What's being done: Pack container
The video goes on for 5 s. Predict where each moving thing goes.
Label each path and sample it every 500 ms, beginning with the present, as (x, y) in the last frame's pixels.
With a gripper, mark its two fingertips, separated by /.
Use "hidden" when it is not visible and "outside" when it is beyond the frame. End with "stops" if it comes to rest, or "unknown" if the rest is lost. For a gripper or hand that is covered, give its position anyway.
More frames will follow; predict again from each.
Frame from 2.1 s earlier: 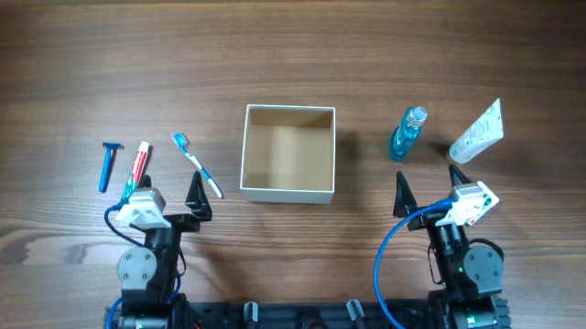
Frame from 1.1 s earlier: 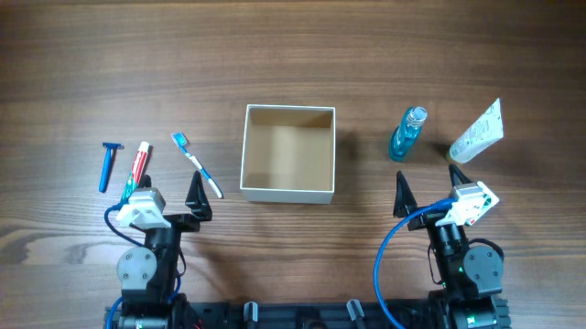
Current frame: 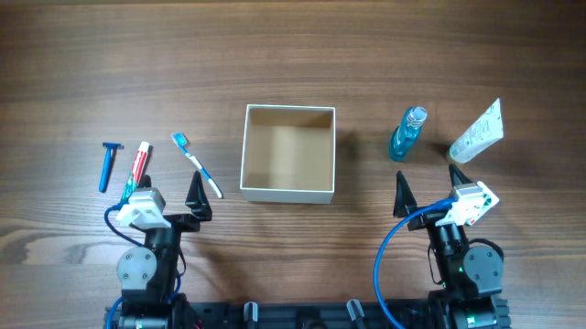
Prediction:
blue mouthwash bottle: (407, 133) (407, 133) (407, 133) (407, 133) (407, 133) (401, 129) (387, 119) (373, 108) (339, 111) (293, 123) (266, 130)
robot's left gripper: (149, 177)/(196, 173) (149, 177)/(196, 173) (150, 178)/(196, 174) (142, 160)/(190, 148) (148, 152)/(195, 138) (148, 153)/(195, 138) (148, 153)/(195, 138) (148, 153)/(195, 138) (102, 175)/(148, 150) stops
robot's right gripper: (401, 173)/(449, 165) (402, 173)/(449, 165) (397, 176)/(441, 170) (403, 128)/(451, 130) (396, 105)/(443, 115) (396, 114)/(440, 127) (406, 122)/(423, 127) (403, 124)/(419, 126) (279, 109)/(297, 106) (264, 122)/(281, 122) (266, 103)/(319, 97)

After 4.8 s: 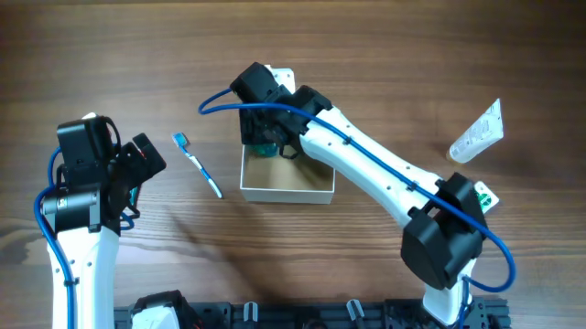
white lotion tube: (478, 134) (478, 134) (478, 134) (472, 131) (409, 125) (331, 118) (315, 117) stops
robot's right gripper: (251, 126)/(297, 122) (456, 78)/(514, 101) (468, 128)/(503, 139) (478, 131)/(483, 133) (377, 103)/(382, 103) (322, 116)/(328, 117) (304, 118)/(336, 118) (421, 86)/(464, 107) (487, 163)/(513, 206) (471, 184)/(495, 219) (473, 188)/(493, 214)

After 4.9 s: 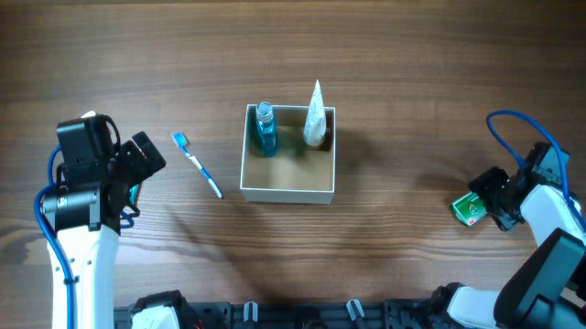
green soap packet: (474, 204) (476, 210) (461, 177) hidden (290, 167) stops
robot's left gripper: (102, 174)/(147, 149) (102, 174)/(147, 149) (102, 174)/(147, 149) (102, 174)/(147, 149) (102, 174)/(147, 149) (139, 162)/(186, 145) (176, 170)/(215, 153) (183, 166)/(210, 154) (195, 163)/(196, 163) (255, 116)/(256, 116) (295, 153)/(295, 154)
robot's right gripper: (475, 187)/(494, 212) (471, 198)/(485, 217) (455, 153)/(469, 167) (301, 168)/(312, 147) (287, 168)/(304, 138) (402, 119)/(453, 132) (402, 134)/(446, 151) (402, 137)/(447, 154) (402, 137)/(447, 154) (394, 130)/(436, 149) (435, 125)/(469, 158)

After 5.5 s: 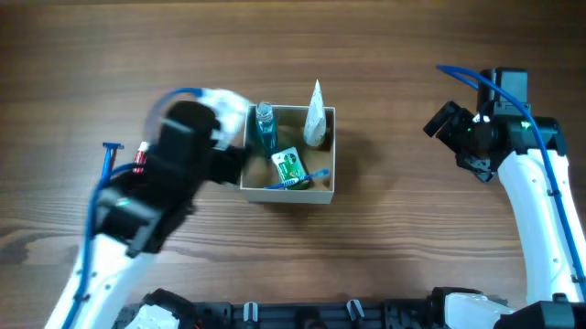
red and green toothpaste tube: (136, 174) (136, 174) (142, 173) (159, 157) (188, 141) (237, 155) (277, 166) (277, 166) (277, 166) (277, 166) hidden
blue razor: (108, 165) hidden hidden hidden hidden hidden hidden hidden (113, 164) (132, 120) hidden
robot's left gripper: (187, 116)/(239, 140) (114, 175)/(157, 162) (141, 172)/(166, 166) (154, 170)/(155, 169) (246, 133)/(246, 133) (287, 149)/(294, 168) (69, 114)/(128, 110) (92, 174)/(131, 158) (112, 166)/(121, 161) (124, 136)/(124, 136) (287, 159)/(287, 160)

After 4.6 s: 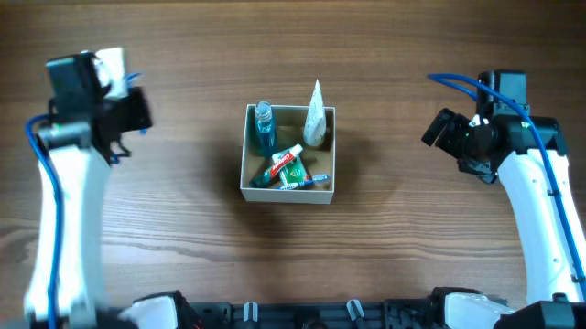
blue razor: (136, 109) hidden (309, 168) stops
robot's left gripper: (135, 103)/(136, 103) (294, 162)/(294, 163) (246, 106)/(281, 147) (135, 114)/(190, 115) (115, 191)/(178, 195) (116, 191)/(179, 195) (117, 191)/(179, 195) (117, 191)/(179, 195) (135, 206)/(191, 209) (153, 173)/(202, 176) (155, 174)/(203, 176)
robot's right gripper: (431, 134)/(471, 161) (429, 132)/(468, 159) (427, 131)/(469, 153) (403, 102)/(453, 106) (421, 173)/(471, 178) (436, 184)/(486, 187) (411, 170)/(461, 166) stops

